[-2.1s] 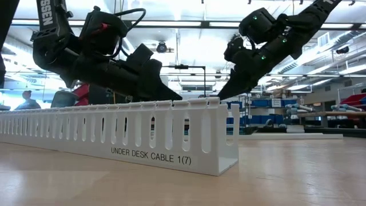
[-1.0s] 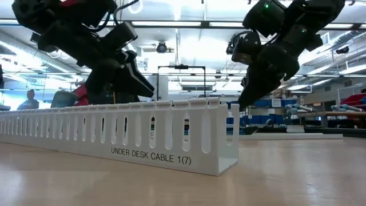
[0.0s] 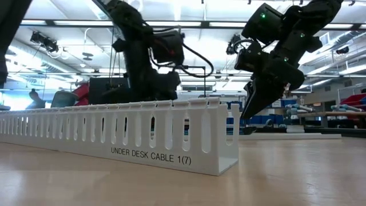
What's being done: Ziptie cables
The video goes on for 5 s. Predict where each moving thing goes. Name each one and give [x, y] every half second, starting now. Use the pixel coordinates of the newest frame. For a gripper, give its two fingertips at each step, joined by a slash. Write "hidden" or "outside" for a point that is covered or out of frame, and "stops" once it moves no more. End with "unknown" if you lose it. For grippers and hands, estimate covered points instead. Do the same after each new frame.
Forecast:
long white duct cover: [248, 137] [250, 137] [253, 137] [253, 137] [253, 137] [250, 137] [245, 136] [232, 136] [244, 136] stops
multicolored cable bundle: hidden hidden hidden hidden hidden hidden hidden hidden hidden [165, 87] [132, 64]
robot's left gripper: [153, 136]/[146, 139] [155, 132]/[149, 133] [154, 124]/[149, 123] [154, 126]/[146, 123] [165, 127]/[153, 128] [153, 141]/[144, 142] [151, 142]/[150, 142] [153, 142]/[153, 142] [159, 122]/[159, 122] [143, 100]/[143, 100] [116, 79]/[116, 79]
robot's right gripper: [244, 117]/[242, 117] [245, 118]/[242, 118] [245, 118]/[242, 118] [244, 118]/[242, 118] [245, 118]/[242, 118] [248, 120]/[245, 120] [248, 121]/[244, 119] [248, 141]/[245, 139] [240, 107]/[239, 107] [226, 69]/[225, 69] [205, 62]/[205, 63]

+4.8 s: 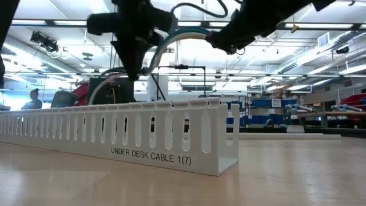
white slotted cable duct: [123, 133] [123, 133] [122, 133] [119, 134] [118, 134] [119, 134] [119, 134] [126, 134] [137, 134] [148, 134] [150, 134]
multicolored cable bundle: [152, 65] [102, 63] [92, 75] [92, 85] [94, 85] [96, 87] [113, 120] [129, 141] [140, 140] [151, 140] [153, 140]
black zip tie: [158, 86] hidden hidden hidden hidden hidden [93, 76] hidden hidden hidden hidden
robot's left gripper: [135, 79]/[135, 79] [82, 84]/[82, 84] [61, 95]/[61, 95] [61, 123]/[55, 125] [70, 120]/[50, 127] [66, 121]/[42, 129] [66, 121]/[40, 129] [82, 88]/[61, 92] [89, 89]/[69, 94] [94, 68]/[78, 74] [88, 60]/[80, 61]
robot's right gripper: [214, 44]/[214, 45] [181, 52]/[180, 53] [172, 69]/[173, 70] [185, 72]/[187, 76] [192, 56]/[192, 63] [197, 53]/[197, 62] [194, 44]/[197, 72] [190, 24]/[192, 60] [181, 33]/[185, 62] [183, 42]/[186, 68] [185, 84]/[188, 90]

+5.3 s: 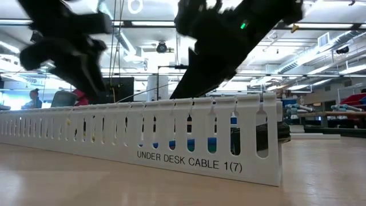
white zip tie: [146, 91] [146, 91] [144, 88] [140, 94] [137, 94] hidden [138, 92] [142, 91] stops
robot's left gripper: [104, 90]/[96, 94] [114, 91]/[111, 92] [82, 92]/[85, 90] [49, 94]/[55, 92] [19, 95]/[22, 92] [9, 95]/[10, 93] [1, 71]/[0, 64] [12, 63]/[11, 55] outside [5, 66]/[4, 57] [57, 71]/[57, 65]
robot's right gripper: [173, 105]/[175, 105] [173, 122]/[173, 122] [162, 102]/[162, 102] [157, 66]/[157, 66] [117, 107]/[117, 107] [81, 130]/[81, 130] [37, 71]/[37, 71] [36, 74]/[36, 74] [60, 100]/[60, 100] [71, 89]/[71, 89] [125, 86]/[125, 86]

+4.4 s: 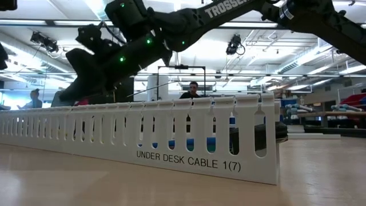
white slotted cable duct: [148, 134] [148, 134] [148, 134] [148, 134] [147, 134] [147, 135] [135, 131] [124, 127] stops
multicolored cable bundle: [151, 139] [151, 139] [151, 139] [151, 139] [150, 140] [150, 140] [142, 135] [132, 129] stops
black zip tie: hidden hidden hidden hidden hidden hidden [141, 66] [148, 73] [158, 77] [159, 80] [161, 79]
robot's left gripper: [3, 67]/[2, 59] [39, 72]/[39, 64] [99, 82]/[101, 79] [152, 85]/[153, 82] [130, 80]/[123, 68] [98, 111]/[93, 98] [117, 145]/[117, 142] [131, 135]/[133, 136] [158, 116]/[157, 115] [169, 75]/[170, 72] [173, 69]/[175, 66]
robot's right gripper: [64, 96]/[64, 96] [118, 84]/[118, 84] [157, 92]/[157, 92] [218, 98]/[218, 98] [231, 111]/[231, 111] [228, 106]/[228, 106] [231, 105]/[231, 105] [227, 106]/[227, 106] [227, 108]/[227, 109] [255, 124]/[252, 126] [264, 134]/[262, 133]

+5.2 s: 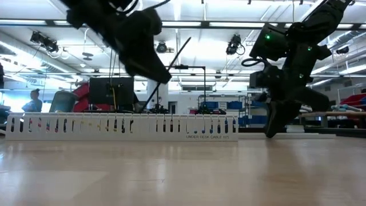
long white duct cover: [244, 136] [252, 133] [263, 137] [263, 137] [247, 136] [243, 116] [246, 103] [260, 129] [265, 138] stops
black zip tie: [163, 77] [164, 68] [162, 72] [162, 72] [162, 74] [162, 76] [144, 94] [134, 88] [135, 86] [137, 90] [138, 95]
robot's left gripper: [168, 81]/[169, 77] [159, 88]/[160, 82] [155, 92]/[157, 87] [155, 92]/[157, 88] [156, 90]/[159, 86] [157, 90]/[159, 86] [155, 55]/[156, 49] [151, 50]/[152, 43] [151, 49]/[153, 43] [149, 61]/[150, 58] [163, 96]/[164, 94]
robot's right gripper: [267, 135]/[267, 135] [264, 129]/[264, 129] [259, 79]/[259, 79] [268, 120]/[267, 120] [261, 148]/[260, 147] [249, 108]/[249, 108] [248, 75]/[248, 75] [254, 74]/[254, 74] [258, 93]/[258, 94] [245, 103]/[248, 106] [224, 113]/[229, 113]

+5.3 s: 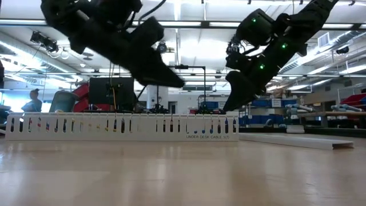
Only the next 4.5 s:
white slotted cable duct: [122, 127] [122, 127] [122, 127] [122, 127] [122, 127] [119, 127] [115, 127] [110, 127] [102, 126] [85, 126]
multicolored cable bundle: [130, 128] [130, 128] [130, 128] [130, 128] [130, 128] [127, 128] [122, 128] [117, 128] [109, 127] [90, 127]
black zip tie: [140, 97] [153, 106] hidden hidden hidden hidden hidden hidden hidden hidden
white zip tie: hidden hidden [138, 100] [138, 100] [138, 100] [135, 100] [131, 101] [127, 103] [120, 103] [102, 105]
robot's left gripper: [180, 87]/[182, 85] [217, 95]/[221, 91] [215, 103]/[219, 101] [220, 93]/[228, 87] [217, 113]/[227, 110] [209, 135]/[216, 137] [191, 142]/[193, 146] [176, 150]/[175, 153] [172, 145]/[169, 149] [156, 126]/[155, 128]
robot's right gripper: [224, 109]/[229, 108] [231, 115]/[234, 113] [236, 118]/[239, 116] [236, 118]/[239, 116] [236, 119]/[239, 117] [233, 117]/[236, 116] [218, 107]/[225, 109] [196, 118]/[206, 119] [196, 121]/[205, 122] [198, 123]/[207, 124]

